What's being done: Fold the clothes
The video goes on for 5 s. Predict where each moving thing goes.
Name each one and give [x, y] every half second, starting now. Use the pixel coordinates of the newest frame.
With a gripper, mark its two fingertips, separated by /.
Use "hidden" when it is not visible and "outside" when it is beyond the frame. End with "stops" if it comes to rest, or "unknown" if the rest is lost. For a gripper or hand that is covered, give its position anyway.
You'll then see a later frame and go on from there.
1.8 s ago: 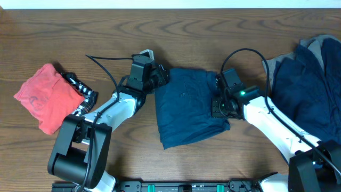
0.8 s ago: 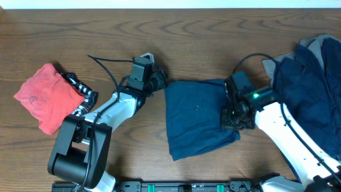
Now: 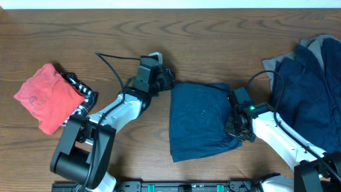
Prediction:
folded navy shorts: [202, 121] [202, 125] [203, 129] [204, 134] [204, 134] [202, 124] [202, 122] [202, 122] [199, 121] [185, 113] [70, 73]
robot's left gripper: [165, 76]/[175, 74] [166, 91]/[173, 91] [158, 125]/[164, 124] [145, 106]/[162, 102] [160, 107]/[179, 105] [163, 115]/[183, 113] [151, 101]/[168, 92] [163, 106]/[182, 100] [179, 113]/[190, 111] [165, 94]/[165, 93] [53, 70]/[55, 67]
robot's right gripper: [234, 133]/[236, 134] [234, 128]/[237, 130] [227, 96]/[232, 97] [240, 122]/[244, 123] [229, 141]/[233, 143] [221, 112]/[227, 114] [220, 109]/[227, 112] [220, 110]/[228, 113] [221, 111]/[229, 114] [224, 119]/[233, 122] [233, 110]/[244, 113]

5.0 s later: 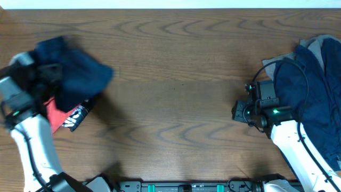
folded navy shorts: [70, 73] [67, 86] [67, 86] [67, 88] [65, 88] [63, 88] stops
robot's left gripper: [53, 70]/[55, 67] [29, 97]/[38, 76] [11, 92]/[22, 70] [36, 98]/[44, 77] [36, 102]/[42, 81] [53, 73]/[69, 57] [122, 103]/[146, 102] [95, 120]/[126, 125] [76, 151]/[110, 157] [76, 155]/[110, 160] [77, 158]/[111, 162]
robot's right gripper: [233, 110]/[244, 113] [233, 112]/[245, 115] [232, 111]/[246, 114] [233, 113]/[246, 116] [232, 114]/[248, 117] [228, 109]/[247, 113] [225, 108]/[249, 111] [238, 101]/[266, 104] [246, 121]/[274, 124] [245, 122]/[271, 127] [244, 125]/[271, 131]

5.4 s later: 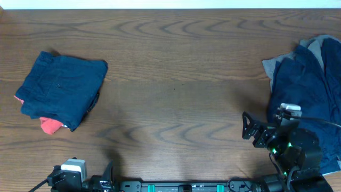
robot's left gripper: [77, 158]/[111, 162] [77, 158]/[111, 162] [77, 158]/[111, 162] [77, 158]/[111, 162] [77, 158]/[111, 162] [77, 158]/[111, 162] [78, 158]/[111, 162] [67, 140]/[101, 135] [74, 121]/[104, 117] [85, 108]/[113, 107] [90, 110]/[118, 109]
robot's right gripper: [244, 112]/[272, 114] [242, 103]/[270, 101] [243, 105]/[270, 101] [239, 109]/[266, 106] stops

